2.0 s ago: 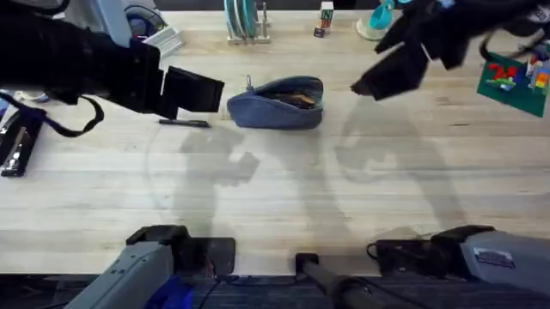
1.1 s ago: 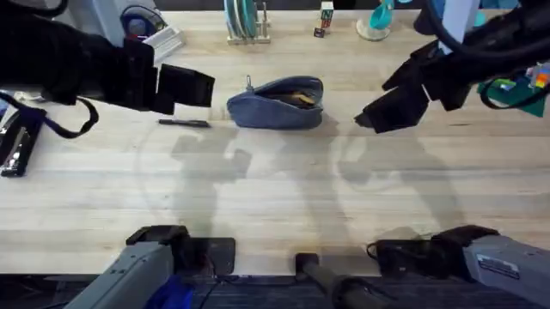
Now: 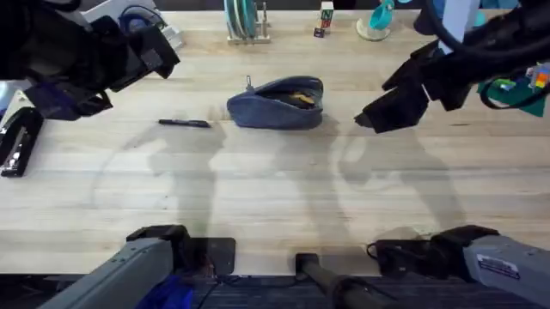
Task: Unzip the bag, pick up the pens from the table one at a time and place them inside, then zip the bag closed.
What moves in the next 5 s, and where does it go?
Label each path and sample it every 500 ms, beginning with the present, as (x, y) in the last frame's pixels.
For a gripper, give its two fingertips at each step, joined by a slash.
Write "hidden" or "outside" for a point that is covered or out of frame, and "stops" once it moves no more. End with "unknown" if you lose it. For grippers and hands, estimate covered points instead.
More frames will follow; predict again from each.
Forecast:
black pen: (184, 123) (184, 123) (184, 123) (183, 124) (182, 126) (181, 127) (181, 129) (179, 127) (170, 116) (155, 101) (139, 89)
robot's left gripper: (109, 101)/(158, 72) (136, 120)/(163, 80) (152, 129)/(173, 94) (168, 144)/(185, 112) (169, 147)/(184, 116) (174, 137)/(179, 126) (177, 129)/(177, 129) (177, 129)/(177, 129) (164, 110)/(164, 110) (150, 98)/(150, 98) (139, 93)/(139, 93)

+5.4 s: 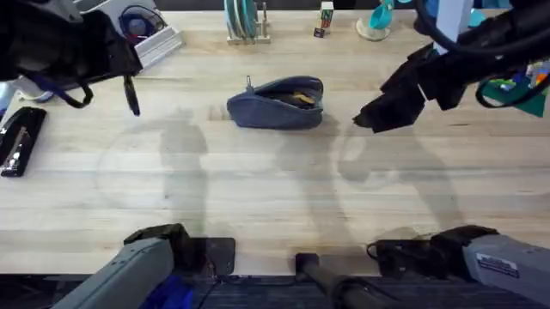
black pen: (126, 79) (169, 48) (202, 43) (234, 37) (266, 35) (279, 48) (283, 62) (286, 74) (286, 84) (282, 88) (281, 88)
robot's left gripper: (124, 69)/(124, 69) (169, 46)/(169, 46) (204, 40)/(204, 40) (236, 40)/(236, 40) (267, 34)/(267, 34) (277, 47)/(277, 47) (292, 69)/(292, 69) (294, 75)/(294, 75) (294, 83)/(294, 83) (291, 90)/(291, 90) (289, 93)/(290, 93)

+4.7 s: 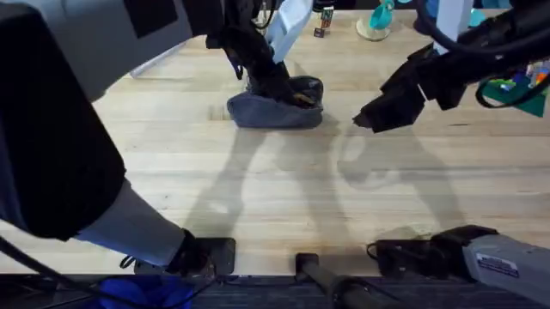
robot's left gripper: (289, 92)/(289, 92) (286, 85)/(293, 102) (284, 78)/(297, 109) (281, 56)/(297, 88) (258, 43)/(284, 77) (220, 38)/(260, 72) (192, 58)/(239, 88) (194, 86)/(236, 107) (190, 86)/(228, 106) (181, 76)/(217, 100) (191, 79)/(218, 104)

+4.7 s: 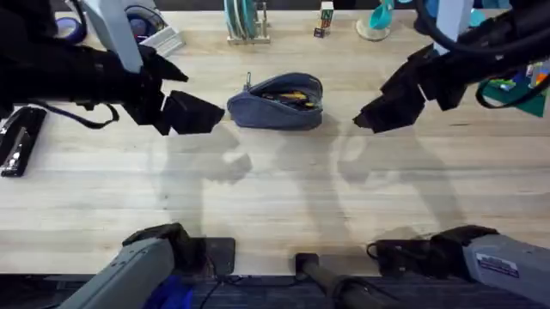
robot's left gripper: (188, 79)/(221, 107) (187, 77)/(211, 99) (196, 72)/(211, 100) (198, 71)/(211, 100) (200, 69)/(213, 97) (199, 68)/(213, 96) (201, 77)/(214, 103) stops
robot's right gripper: (356, 116)/(381, 88) (356, 116)/(381, 88) (356, 115)/(381, 88) (356, 115)/(381, 88) (356, 116)/(381, 89) (354, 115)/(384, 94) (351, 104)/(385, 97) (344, 90)/(385, 83) (313, 75)/(357, 64) (284, 66)/(326, 53) (259, 64)/(299, 48)

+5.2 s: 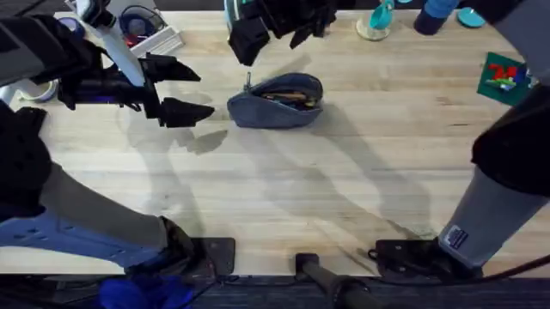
robot's right gripper: (250, 59)/(290, 44) (233, 68)/(272, 54) (231, 75)/(270, 65) (231, 85)/(269, 76) (230, 92)/(265, 83) (240, 92)/(258, 87) (247, 90)/(248, 90) (246, 88)/(246, 88) (247, 87)/(247, 87) (246, 75)/(246, 75) (247, 69)/(247, 69)

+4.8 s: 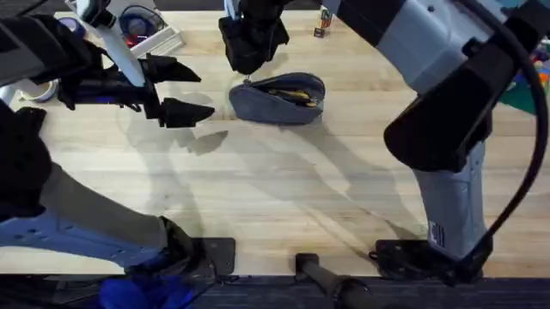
robot's right gripper: (247, 69)/(247, 69) (247, 69)/(247, 69) (247, 69)/(247, 69) (227, 74)/(267, 63) (236, 60)/(280, 46) (241, 58)/(286, 44) (227, 39)/(273, 25) (224, 32)/(270, 18) (229, 55)/(268, 42) (229, 67)/(267, 56) (232, 79)/(267, 69)

